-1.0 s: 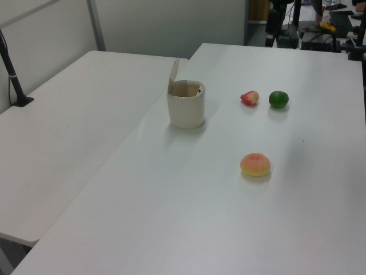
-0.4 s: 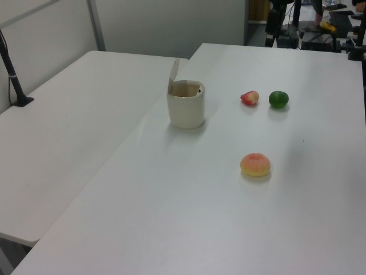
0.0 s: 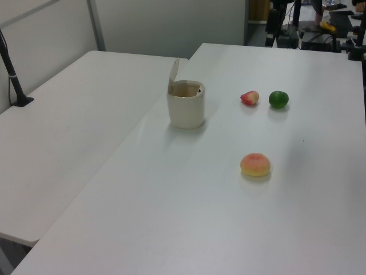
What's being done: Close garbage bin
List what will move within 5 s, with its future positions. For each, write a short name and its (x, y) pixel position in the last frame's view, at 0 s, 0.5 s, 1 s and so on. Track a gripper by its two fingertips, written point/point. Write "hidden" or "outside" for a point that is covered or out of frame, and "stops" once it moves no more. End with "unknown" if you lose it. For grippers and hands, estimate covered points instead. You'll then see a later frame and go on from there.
gripper: (275, 37)/(268, 46) (274, 40)/(269, 47) (268, 43)/(266, 46) (266, 47)/(265, 47) (252, 50)/(252, 50) (224, 38)/(224, 38) (202, 38)/(202, 38) (189, 38)/(188, 38) (178, 43)/(178, 43) (173, 53)/(173, 54) (173, 58)/(173, 58)

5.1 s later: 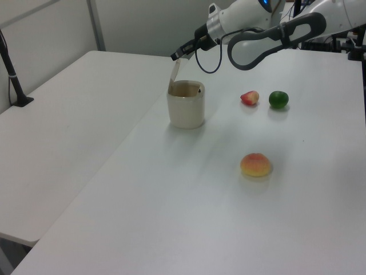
cream garbage bin lid: (174, 76) (176, 77) (179, 79) (182, 83) (186, 88) stops
gripper: (173, 58)/(173, 58) (175, 64)/(175, 64) (180, 69)/(180, 69) (184, 77)/(184, 77) (190, 86)/(190, 86) (190, 87)/(190, 87) (191, 88)/(191, 88) (192, 85)/(191, 86) (204, 73)/(204, 74) (236, 61)/(228, 67) (266, 42)/(255, 49)

